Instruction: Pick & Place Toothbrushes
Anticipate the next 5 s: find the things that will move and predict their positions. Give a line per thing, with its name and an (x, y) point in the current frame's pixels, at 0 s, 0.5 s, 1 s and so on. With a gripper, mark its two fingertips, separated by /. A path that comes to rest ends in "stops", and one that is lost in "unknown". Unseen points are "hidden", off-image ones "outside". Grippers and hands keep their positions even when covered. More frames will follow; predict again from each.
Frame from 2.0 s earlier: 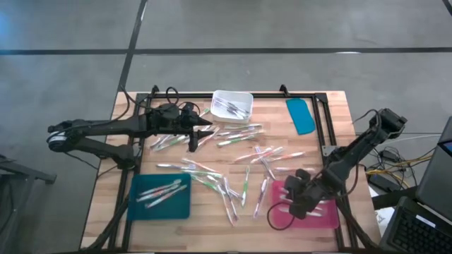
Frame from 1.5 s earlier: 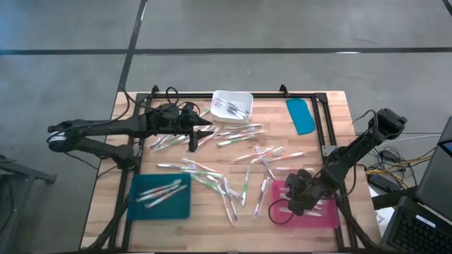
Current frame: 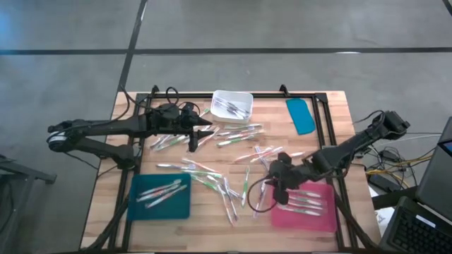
robot's right gripper: (265, 182)/(265, 178) (259, 161)/(259, 159) (257, 143)/(258, 138) (259, 144)/(259, 137) (264, 154)/(266, 148) (266, 165)/(269, 160) (264, 170)/(267, 166) (265, 168)/(268, 164) (266, 169)/(270, 164) (265, 168)/(266, 166) (265, 170)/(265, 169)

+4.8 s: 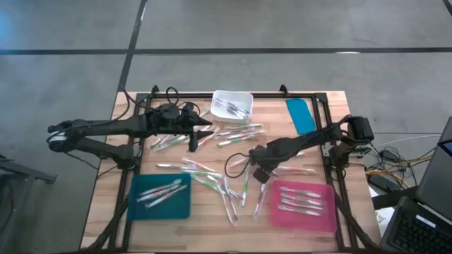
wrapped purple toothbrush: (265, 162) (263, 158) (259, 150) (252, 137) (246, 124) (239, 113) (232, 104) (228, 101) (232, 105) stops
wrapped orange toothbrush: hidden (263, 159) (253, 172) (248, 180) (244, 188) (241, 193) stops
wrapped orange toothbrush: (249, 157) (258, 152) (260, 145) (259, 143) (258, 140) stops
robot's right gripper: (265, 167)/(265, 166) (261, 173)/(262, 172) (260, 176)/(260, 176) (257, 174)/(257, 173) (243, 148)/(243, 147) (241, 120)/(241, 119) (233, 106)/(233, 106) (232, 108)/(233, 107) (239, 109)/(240, 108) (239, 111)/(240, 107) (239, 108)/(241, 102)

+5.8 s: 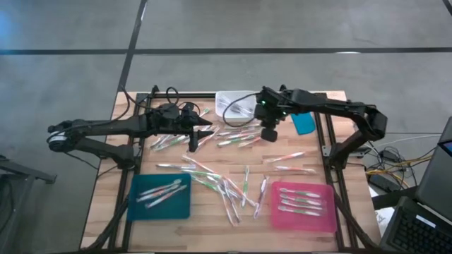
robot's left gripper: (212, 124)/(213, 132) (213, 123)/(214, 130) (213, 123)/(214, 130) (212, 124)/(214, 131) (212, 123)/(214, 131) (212, 123)/(214, 131) (212, 123)/(214, 131) (212, 124)/(214, 131) (207, 128)/(210, 136) (201, 133)/(203, 141) (196, 136)/(198, 144)
robot's right gripper: (261, 126)/(261, 126) (268, 131)/(268, 131) (274, 134)/(274, 134) stops

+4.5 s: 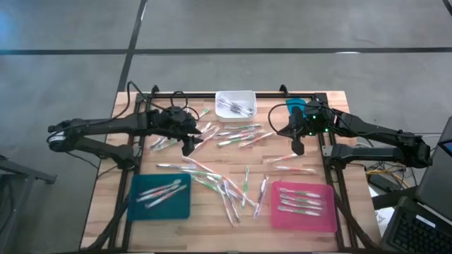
wrapped orange toothbrush: (241, 193) (241, 193) (241, 193) (241, 193) (241, 193) (241, 193) (241, 193) (241, 193) (241, 193) (239, 186) (236, 178)
robot's left gripper: (201, 133)/(203, 141) (196, 136)/(198, 144) (198, 150)/(198, 156) (204, 157)/(204, 163) (216, 165)/(215, 170) (231, 170)/(229, 176) (237, 179)/(234, 184) (238, 182)/(235, 187) (236, 184)/(233, 189) (235, 186)/(234, 187) (234, 180)/(233, 181)

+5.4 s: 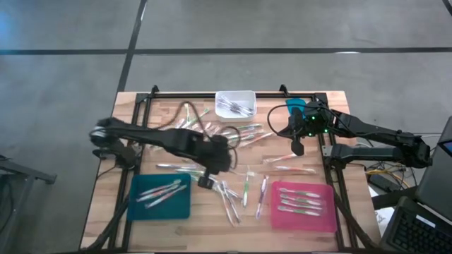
wrapped orange toothbrush: (234, 171) (199, 172) (176, 182) (170, 188) (169, 194) (167, 200) stops
robot's left gripper: (224, 168)/(224, 170) (185, 173)/(185, 175) (166, 185)/(166, 186) (161, 191)/(161, 192) (156, 192)/(157, 195) (156, 197)/(159, 204) (164, 196)/(166, 203) (175, 191)/(175, 199) (190, 172)/(191, 180) (184, 147)/(189, 153) (174, 135)/(179, 140)

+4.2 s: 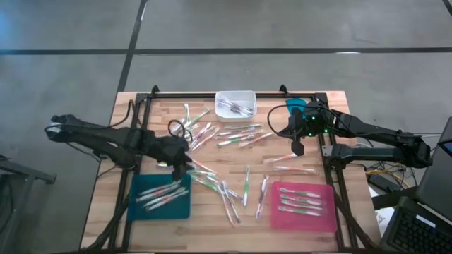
wrapped purple toothbrush: (172, 132) hidden hidden hidden hidden hidden hidden hidden hidden hidden (174, 118)
robot's left gripper: (192, 160)/(194, 167) (181, 140)/(186, 145) (171, 134)/(177, 139) (162, 132)/(167, 138) (166, 133)/(170, 139) (166, 134)/(170, 140) (166, 135)/(171, 141) (166, 135)/(171, 141) (163, 135)/(167, 140) (163, 138)/(165, 140) (164, 137)/(165, 137)

